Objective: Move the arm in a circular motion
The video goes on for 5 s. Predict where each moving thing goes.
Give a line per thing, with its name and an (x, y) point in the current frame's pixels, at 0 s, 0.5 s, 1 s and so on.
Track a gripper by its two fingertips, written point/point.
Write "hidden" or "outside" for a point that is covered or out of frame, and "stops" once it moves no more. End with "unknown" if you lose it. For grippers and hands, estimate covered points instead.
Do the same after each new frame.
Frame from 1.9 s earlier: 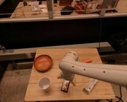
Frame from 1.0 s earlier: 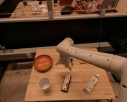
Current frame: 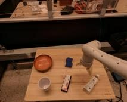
robot's right gripper: (89, 75)/(76, 67) (85, 87)/(71, 79) (80, 87)/(65, 79) (79, 86)/(64, 79) stops

